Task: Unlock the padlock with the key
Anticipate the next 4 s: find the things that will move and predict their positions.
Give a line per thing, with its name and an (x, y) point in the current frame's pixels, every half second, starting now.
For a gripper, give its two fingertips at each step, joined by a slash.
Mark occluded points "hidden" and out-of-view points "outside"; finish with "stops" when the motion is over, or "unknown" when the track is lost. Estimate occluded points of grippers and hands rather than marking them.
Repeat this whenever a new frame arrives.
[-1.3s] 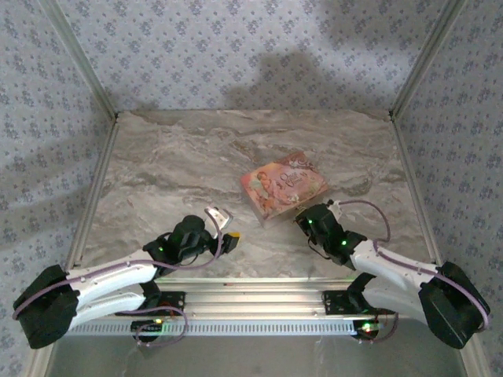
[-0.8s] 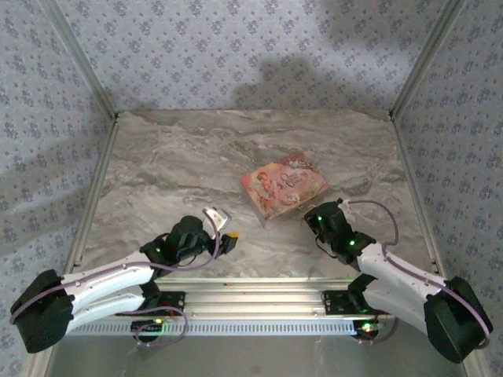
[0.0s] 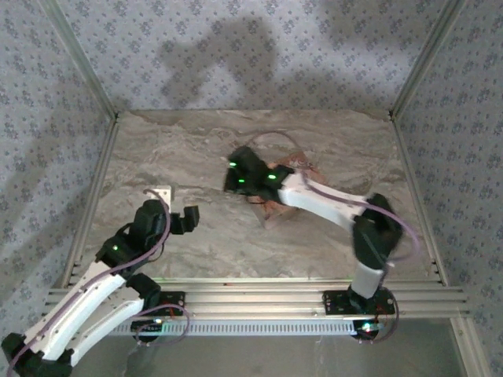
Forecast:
robot's left gripper: (163, 207)/(192, 207) (153, 219)/(182, 216) (158, 218)/(186, 215) (159, 199)/(188, 199) (148, 193)/(176, 193) (151, 182)/(177, 182) (144, 181)/(170, 179) stops
robot's right gripper: (229, 182)/(230, 182) (190, 201)/(193, 202) (189, 193)/(203, 191) (246, 176)/(274, 172) (340, 188)/(370, 198) (344, 185)/(373, 192) (347, 183)/(374, 188) (341, 180)/(369, 184) (341, 180)/(369, 184)

